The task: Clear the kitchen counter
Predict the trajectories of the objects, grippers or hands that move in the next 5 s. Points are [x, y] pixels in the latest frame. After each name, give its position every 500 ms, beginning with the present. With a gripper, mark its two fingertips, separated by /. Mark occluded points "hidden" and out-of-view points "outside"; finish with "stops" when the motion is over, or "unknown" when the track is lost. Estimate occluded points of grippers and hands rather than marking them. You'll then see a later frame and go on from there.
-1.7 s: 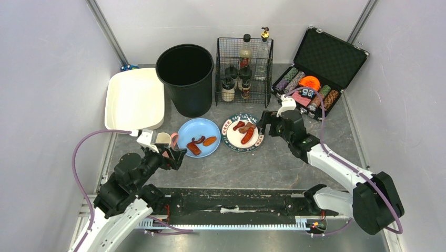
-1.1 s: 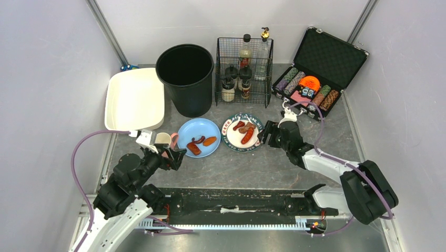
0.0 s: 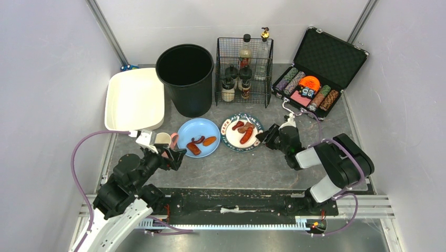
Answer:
white plate with green rim: [242, 133] [244, 136] [249, 142] [252, 148] [249, 152] [246, 155] stops
long red sausage: [247, 136] [250, 140] [254, 145] [254, 153] [250, 158] [247, 161] stops
pinkish-brown meat slice: [245, 128] [248, 131] [252, 136] [255, 141] [252, 145] [248, 147] stops
small dark red drumstick: [238, 125] [240, 129] [244, 135] [246, 140] [243, 145] [239, 148] stops
robot's left gripper: [169, 144]/[185, 149] [169, 144]/[186, 149] [177, 145]/[192, 152] [194, 149]/[206, 154] [200, 154]/[212, 157] [201, 155]/[212, 157] [205, 154]/[217, 154] [211, 152]/[222, 151] [219, 152]/[227, 151] [229, 151]/[230, 150] [232, 152]/[232, 152]
robot's right gripper: [257, 135]/[260, 137] [260, 138]/[260, 138] [267, 144]/[267, 145] [271, 149]/[271, 149] [268, 152]/[268, 152] [264, 153]/[265, 153] [263, 155]/[263, 155] [262, 153]/[262, 153] stops

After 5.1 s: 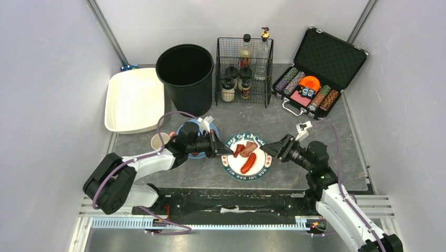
white plate with green rim: [247, 157] [247, 147] [239, 121] [222, 83] [201, 62] [180, 54] [174, 58] [173, 62] [170, 58] [157, 55] [137, 74]
long red sausage: [249, 164] [249, 154] [242, 128] [227, 89] [208, 66] [189, 57] [188, 63] [195, 71] hidden hidden hidden
pinkish-brown meat slice: [249, 149] [249, 139] [240, 114] [221, 75] [198, 56] [177, 49] [182, 56] [198, 66] hidden hidden hidden
small dark red drumstick: [239, 150] [238, 140] [230, 116] [211, 80] [190, 61] [169, 54] [176, 60] [193, 70] hidden hidden hidden
robot's left gripper: [233, 152]/[233, 152] [232, 144]/[232, 144] [223, 120]/[223, 120] [204, 83]/[204, 83] [187, 66]/[187, 66] [163, 59]/[163, 59] [157, 67]/[157, 67] [159, 62]/[159, 62] [159, 59]/[159, 59] [142, 57]/[142, 57] [120, 82]/[120, 82]
robot's right gripper: [261, 147]/[265, 148] [266, 136]/[274, 137] [277, 124]/[286, 127] [277, 124]/[287, 127] [275, 126]/[285, 128] [273, 128]/[283, 129] [273, 128]/[283, 129] stops

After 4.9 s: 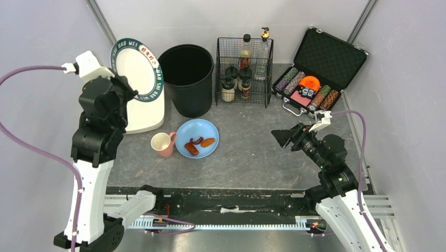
white plate with green rim: [137, 70] [138, 102] [146, 117] [140, 113] [140, 106] [142, 108] [143, 103] [144, 96] [145, 93] stops
robot's left gripper: [122, 78]/[122, 78] [122, 110]/[122, 110] [133, 123]/[133, 123] [128, 120]/[128, 120] [129, 112]/[129, 112] [131, 115]/[131, 115] [133, 111]/[133, 111] [135, 107]/[136, 103] [133, 106]/[134, 98] [134, 106]/[136, 93] [135, 110]/[139, 97]
robot's right gripper: [272, 131]/[282, 131] [271, 131]/[280, 130] [269, 132]/[278, 131] [266, 136]/[274, 134] [265, 138]/[272, 135] [264, 140]/[272, 136] [263, 141]/[271, 136] [263, 141]/[272, 136] [262, 139]/[271, 135] [261, 139]/[270, 136] [259, 140]/[269, 138]

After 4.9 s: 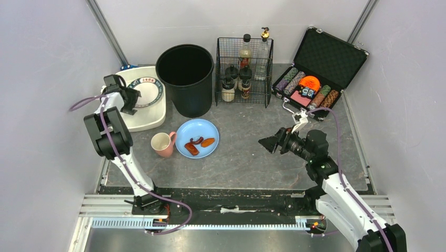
blue plate: [197, 139] [197, 139] [197, 139] [197, 139] [197, 139] [198, 139] [199, 140] [209, 144] [218, 148] [222, 150] [225, 150]
reddish-brown meat chunk: [192, 149] [192, 149] [192, 149] [192, 149] [193, 149] [194, 149] [197, 150] [207, 155] [217, 161] [221, 164] [224, 163]
orange chicken wing: [208, 142] [208, 142] [208, 142] [208, 142] [208, 143] [209, 143] [211, 144] [220, 148] [230, 152] [234, 155] [238, 155]
curved dark red food piece: [197, 141] [197, 141] [197, 141] [197, 141] [197, 142] [198, 142] [200, 143] [209, 148] [219, 152] [223, 154] [226, 154]
robot's left gripper: [135, 110]/[139, 97] [129, 110]/[135, 97] [145, 116]/[152, 104] [164, 118]/[174, 110] [175, 131]/[184, 125] [177, 132]/[187, 126] [178, 132]/[187, 127] [180, 132]/[189, 128] [185, 136]/[194, 132] [192, 146]/[201, 143] [201, 151]/[209, 149]
robot's right gripper: [259, 140]/[269, 138] [244, 151]/[255, 148] [233, 147]/[244, 144] [220, 137]/[230, 136] [215, 135]/[224, 135] [214, 134]/[219, 135] [217, 135]/[217, 135] [227, 139]/[227, 139] [237, 142]/[238, 142] [242, 144]/[242, 144] [243, 143]/[243, 143]

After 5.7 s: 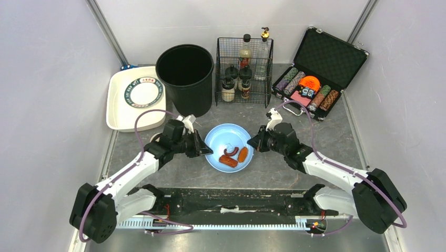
blue plate: [229, 148] [232, 146] [236, 137] [241, 119] [241, 78] [209, 50] [191, 51] [174, 52] [178, 53] [181, 46] [174, 40]
reddish-brown meat chunk: [228, 161] [232, 160] [235, 153] [239, 137] [240, 98] [213, 69] [196, 70] [179, 70] [180, 72] hidden hidden
orange chicken wing: [242, 155] [247, 152] [251, 146] [257, 130] [258, 89] [227, 57] [207, 58] [188, 58] [187, 63] hidden hidden
curved dark red food piece: [231, 152] [235, 151] [239, 144] [243, 128] [244, 89] [214, 60] [196, 61] [177, 62] [179, 64] hidden hidden
robot's left gripper: [211, 152]/[212, 151] [214, 151]/[214, 151] [217, 145]/[217, 145] [222, 128]/[222, 128] [225, 85]/[225, 85] [191, 62]/[191, 62] [168, 61]/[168, 61] [156, 66]/[156, 66] [162, 62]/[162, 62] [168, 57]/[168, 57] [164, 52]/[164, 52]
robot's right gripper: [248, 141]/[248, 141] [249, 139]/[253, 138] [258, 136]/[273, 134] [275, 127]/[293, 127] [278, 132]/[296, 132] [276, 137]/[293, 135] [276, 138]/[294, 136] [273, 141]/[291, 139] stops

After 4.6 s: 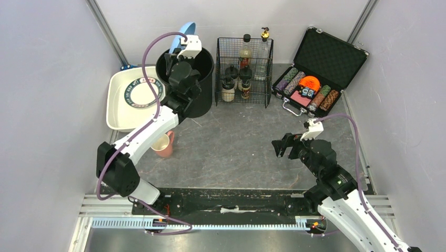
blue plate: [181, 43] [171, 38] [146, 51] [152, 80] [146, 95] [138, 105] [138, 104] [137, 95] [139, 93] [141, 91] [143, 88]
robot's left gripper: [168, 54]/[168, 54] [158, 53]/[158, 53] [130, 68]/[130, 68] [138, 98]/[138, 98] [137, 110]/[137, 110] [133, 125]/[133, 125] [135, 121]/[135, 121] [134, 111]/[134, 111] [138, 107]/[138, 107] [138, 104]/[138, 104] [140, 100]/[142, 92]
robot's right gripper: [273, 141]/[291, 139] [273, 142]/[291, 139] [272, 143]/[290, 140] [272, 144]/[289, 141] [273, 145]/[290, 141] [273, 146]/[289, 142] [269, 149]/[285, 145] [267, 149]/[283, 144] [265, 150]/[280, 145] [262, 149]/[278, 144] [261, 148]/[277, 143]

